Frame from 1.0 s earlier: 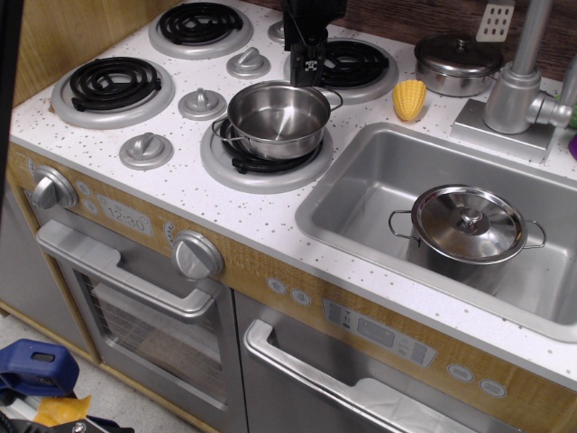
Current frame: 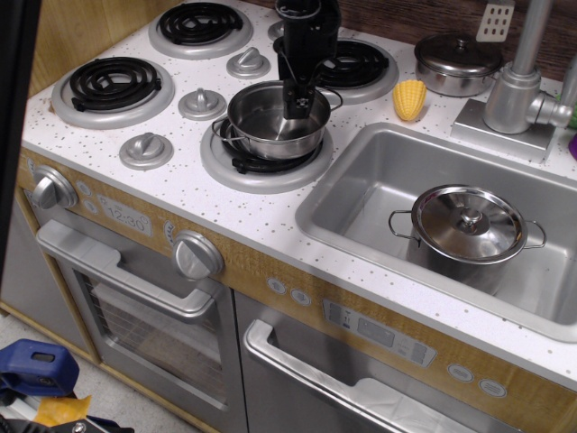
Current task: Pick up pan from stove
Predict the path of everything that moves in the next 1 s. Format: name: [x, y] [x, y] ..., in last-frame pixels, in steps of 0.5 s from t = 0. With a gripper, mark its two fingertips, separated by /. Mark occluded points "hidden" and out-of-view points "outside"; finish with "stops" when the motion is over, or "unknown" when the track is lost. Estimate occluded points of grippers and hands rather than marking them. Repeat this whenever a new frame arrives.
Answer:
small open steel pan: [279, 120] [287, 119] [293, 111]
black robot gripper: [297, 118]/[286, 80] [286, 104]/[283, 96] [290, 90]/[288, 84]

